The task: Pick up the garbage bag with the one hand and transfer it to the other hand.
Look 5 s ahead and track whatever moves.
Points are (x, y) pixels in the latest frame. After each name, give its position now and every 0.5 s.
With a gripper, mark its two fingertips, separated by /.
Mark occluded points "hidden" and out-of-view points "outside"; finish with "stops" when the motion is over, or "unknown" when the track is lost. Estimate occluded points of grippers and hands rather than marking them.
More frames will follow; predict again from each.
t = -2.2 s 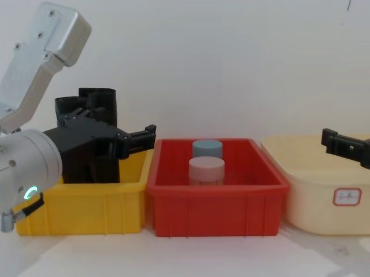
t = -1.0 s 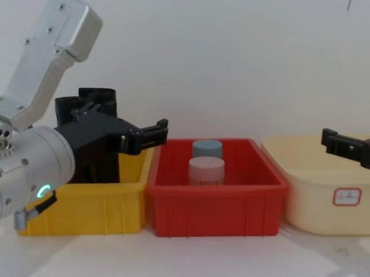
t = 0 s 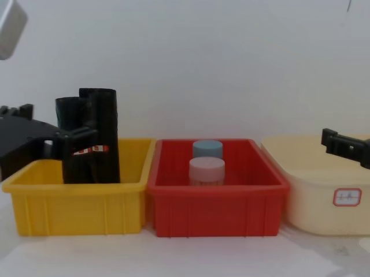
black garbage bag roll: (76, 155) (76, 155) (76, 155) (76, 155) (76, 155) (78, 154) (90, 143) (130, 106) (192, 70) (245, 60) (259, 62)
robot's left gripper: (37, 108)/(96, 126) (18, 103)/(75, 119) (28, 104)/(81, 118) (35, 108)/(86, 120) (46, 113)/(94, 121) (65, 117)/(101, 122) (81, 109)/(102, 112) (125, 68)/(143, 71) (197, 22)/(216, 25) (248, 15)/(268, 17) (259, 17)/(279, 19)
robot's right gripper: (324, 133)/outside (324, 133)/outside (324, 133)/outside (324, 133)/outside (324, 133)/outside (324, 133)/outside (324, 133)/outside (324, 133)/outside (324, 133)/outside (324, 132)/outside (312, 118)/(364, 108)

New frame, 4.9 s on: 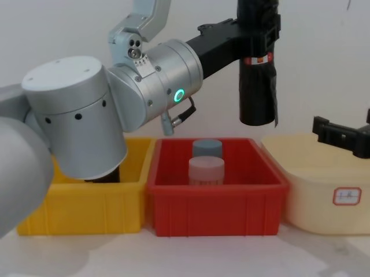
robot's left gripper: (257, 16)/(278, 18) (262, 18)/(282, 20) (263, 18)/(284, 20) (263, 18)/(284, 20) (263, 18)/(284, 20) (263, 18)/(284, 20) (263, 18)/(284, 20) (257, 17)/(293, 20) (248, 17)/(301, 21) stops
robot's right gripper: (316, 121)/(368, 111) (292, 112)/(342, 99) (262, 113)/(309, 99) (255, 101)/(301, 88) (245, 91)/(290, 79) (230, 90)/(272, 79) (237, 90)/(262, 83) (245, 88)/(270, 83) (283, 85)/(308, 81) (344, 91)/outside outside

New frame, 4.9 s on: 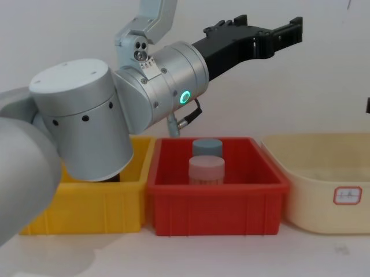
robot's left gripper: (248, 17)/(301, 21) (233, 16)/(286, 21) (190, 13)/(242, 22) (133, 9)/(186, 21) (74, 4)/(130, 21) outside/(88, 18) outside/(74, 17) outside/(70, 16) stops
robot's right gripper: outside (361, 89)/outside (319, 75)/(366, 72) (255, 87)/(298, 82) (200, 117)/(242, 105) (189, 136)/(229, 119) (190, 157)/(226, 136) (187, 168)/(222, 147) (183, 159)/(218, 144) (179, 164)/(214, 148) (182, 170)/(209, 156)

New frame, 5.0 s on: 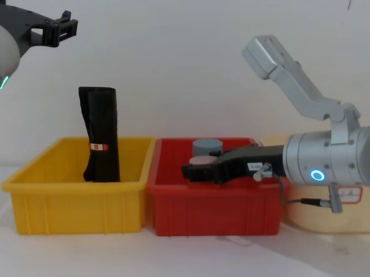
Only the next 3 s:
toothpick jar with pink lid: (206, 186) (213, 162) (239, 114) (289, 102) (312, 127) (313, 151) (314, 166)
robot's right gripper: (182, 170)/(209, 156) (190, 157)/(213, 145) (215, 81)/(240, 75) (274, 71)/(299, 67) (314, 108)/(346, 103) (332, 105)/outside (329, 70)/outside

